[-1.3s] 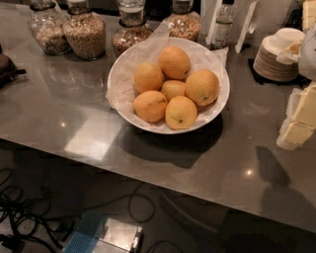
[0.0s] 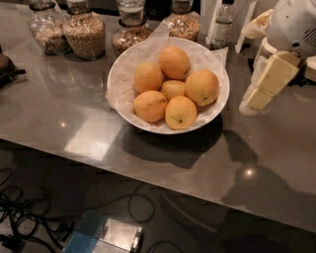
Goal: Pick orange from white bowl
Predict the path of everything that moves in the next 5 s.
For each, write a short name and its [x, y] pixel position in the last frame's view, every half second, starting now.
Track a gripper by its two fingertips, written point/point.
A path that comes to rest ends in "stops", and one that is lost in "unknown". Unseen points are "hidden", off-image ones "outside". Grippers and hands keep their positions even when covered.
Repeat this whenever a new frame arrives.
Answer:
robot gripper with yellow fingers: [247, 110]/[244, 33] [217, 89]/[218, 19] [195, 81]/[200, 18] [190, 88]/[199, 34] [190, 98]/[201, 50] [190, 106]/[200, 61] [191, 109]/[199, 65] [189, 107]/[199, 59] [192, 109]/[199, 62] [195, 112]/[198, 67] [193, 110]/[196, 69]

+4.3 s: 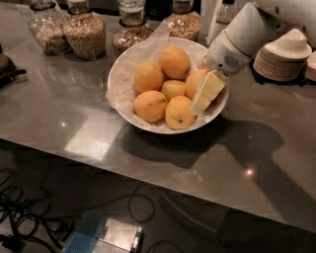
large orange: [202, 87] [202, 88] [202, 88] [201, 90] [201, 91] [200, 83] [199, 60] [198, 31] [186, 17] [168, 29] [167, 36]
robot gripper with yellow fingers: [196, 112]/[198, 66] [194, 110]/[197, 68] [192, 108]/[196, 71] [192, 107]/[195, 72] [192, 106]/[195, 73] [191, 97]/[194, 65] [188, 74]/[191, 41] [186, 48]/[186, 11] [176, 37]/[175, 0] [161, 52]/[152, 2] [160, 62]/[148, 6]

